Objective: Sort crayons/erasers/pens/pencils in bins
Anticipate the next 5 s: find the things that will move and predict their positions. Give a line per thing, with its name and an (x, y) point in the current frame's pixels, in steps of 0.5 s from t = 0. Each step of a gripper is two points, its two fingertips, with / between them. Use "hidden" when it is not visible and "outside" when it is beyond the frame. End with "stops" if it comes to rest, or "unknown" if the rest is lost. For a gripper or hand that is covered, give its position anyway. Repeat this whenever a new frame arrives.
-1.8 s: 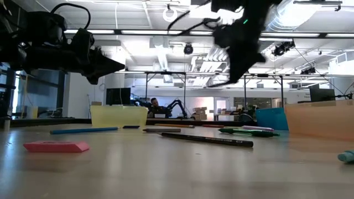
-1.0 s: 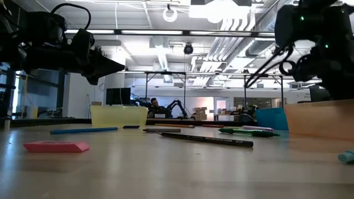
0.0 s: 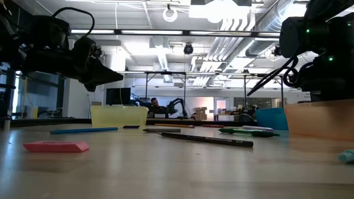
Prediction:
blue pencil: (84, 130) (84, 130) (84, 130) (84, 130) (84, 130) (84, 130) (84, 130) (84, 130) (84, 130) (78, 130) (76, 127)
robot's left gripper: (124, 78)/(124, 78) (123, 78)/(123, 78) (124, 84)/(124, 84) (133, 84)/(133, 84) (128, 89)/(128, 89) (106, 94)/(107, 93) (86, 111)/(89, 109) (75, 125)/(82, 123) (69, 134)/(72, 134) (63, 133)/(63, 133) (59, 126)/(59, 126)
robot's right gripper: (341, 127)/(345, 125) (341, 110)/(341, 110) (273, 67)/(273, 67) (249, 42)/(249, 42) (249, 45)/(249, 45) (249, 48)/(249, 48) stops

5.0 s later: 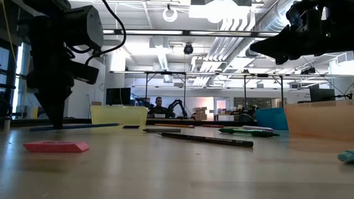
blue pencil: (76, 127) (93, 116) (137, 132) (137, 132) (137, 132) (137, 132) (140, 132) (153, 131) (160, 130) stops
black pencil with white lettering: (206, 139) (206, 139) (200, 139) stops
robot's left gripper: (59, 126)/(59, 126) (86, 115)/(86, 115) (105, 114)/(105, 114) (134, 96)/(133, 94) (127, 107)/(125, 107) (120, 122)/(117, 121) (123, 127)/(119, 128) (118, 134)/(117, 134) (129, 112)/(131, 109) (137, 126)/(144, 124) (139, 136)/(143, 135)
robot's right gripper: (249, 49)/(249, 49) (249, 56)/(249, 56) (244, 74)/(244, 74) (237, 65)/(237, 65) (230, 57)/(230, 57) (219, 49)/(219, 49) (198, 33)/(198, 33) (188, 30)/(188, 30) (188, 26)/(188, 26) (188, 29)/(188, 29) (189, 30)/(189, 30)

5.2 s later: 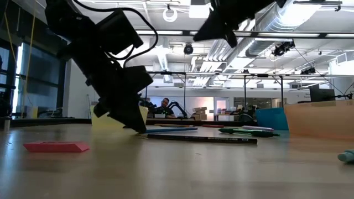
blue pencil: (167, 130) (171, 128) (172, 128) (173, 129) (175, 129) (176, 129) (182, 111) (230, 84) (277, 99) hidden hidden
gray pencil: (164, 127) (164, 127) (164, 127) (164, 127) (168, 128) (172, 128) hidden hidden hidden hidden hidden
robot's left gripper: (139, 137)/(140, 137) (140, 135)/(140, 135) (140, 135)/(140, 135) (143, 133)/(143, 133) (144, 132)/(144, 132) (144, 122)/(145, 123) (128, 85)/(131, 84) (117, 73)/(117, 73) stops
robot's right gripper: (194, 42)/(194, 42) (207, 80)/(207, 83) (207, 117)/(205, 117) (207, 130)/(205, 128) (206, 132)/(205, 131) (205, 133)/(205, 133) (203, 109)/(203, 109) (255, 77)/(256, 77) (293, 99)/(294, 99) (293, 106)/(294, 106) (294, 112)/(297, 111)

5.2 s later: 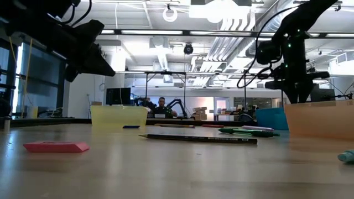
robot's left gripper: (115, 74)/(115, 74) (116, 75)/(116, 75) (120, 66)/(120, 66) (113, 89)/(113, 89) (116, 93)/(116, 93) (127, 81)/(127, 81) (128, 79)/(128, 79) (128, 84)/(128, 84) (136, 67)/(138, 61) (140, 55)/(142, 42) (140, 57)/(142, 44)
robot's right gripper: (296, 107)/(302, 106) (250, 73)/(250, 74) (229, 74)/(229, 74) (246, 98)/(246, 98) (240, 99)/(242, 100) (238, 123)/(246, 125) (235, 132)/(241, 132) (230, 126)/(231, 127) (198, 82)/(199, 83) (192, 56)/(192, 56) (223, 114)/(229, 115)

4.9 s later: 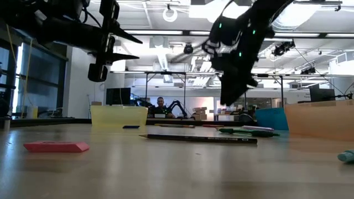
pale yellow eraser: (226, 128) (226, 128) (227, 128) (192, 93) (163, 64) (162, 60) (160, 56) (157, 52) (154, 50) (141, 64) (123, 90)
robot's left gripper: (140, 57)/(142, 44) (140, 57)/(142, 44) (139, 61)/(142, 49) (139, 64)/(143, 52) (148, 67)/(151, 55) (155, 56)/(157, 44) (155, 55)/(157, 46) (156, 55)/(157, 51) (153, 55)/(153, 55) (138, 68)/(139, 68) (120, 89)/(120, 89)
robot's right gripper: (222, 106)/(228, 107) (227, 132)/(234, 132) (230, 131)/(231, 131) (197, 104)/(199, 105) (167, 60)/(168, 62) (167, 58)/(169, 60) (166, 55)/(167, 57) (163, 53)/(165, 55) (167, 54)/(168, 57) (163, 58)/(163, 58) (152, 43)/(152, 43)

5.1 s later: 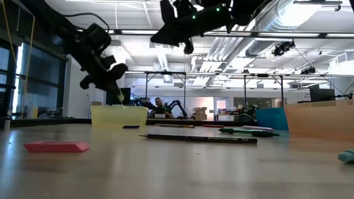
pale yellow eraser: (119, 95) (122, 108) hidden hidden hidden hidden hidden hidden hidden hidden hidden
green pen: (249, 133) (249, 133) (249, 133) (249, 133) (249, 133) (249, 133) (249, 133) (249, 133) (241, 121) (201, 69) (174, 31)
robot's left gripper: (118, 94)/(119, 94) (120, 109)/(121, 109) (121, 109)/(125, 107) (123, 94)/(127, 91) (121, 56)/(121, 56) (122, 45)/(122, 45) (120, 49)/(120, 49) (120, 47)/(120, 47) (120, 46)/(120, 46) (123, 35)/(123, 30) (135, 24)/(134, 8)
robot's right gripper: (152, 40)/(152, 40) (145, 31)/(145, 31) (165, 39)/(165, 39) (188, 63)/(188, 63) (213, 82)/(213, 82) (227, 105)/(227, 105) (253, 118)/(262, 120) (254, 139)/(262, 139) (256, 133)/(257, 133) (199, 69)/(201, 71) (174, 30)/(175, 32)

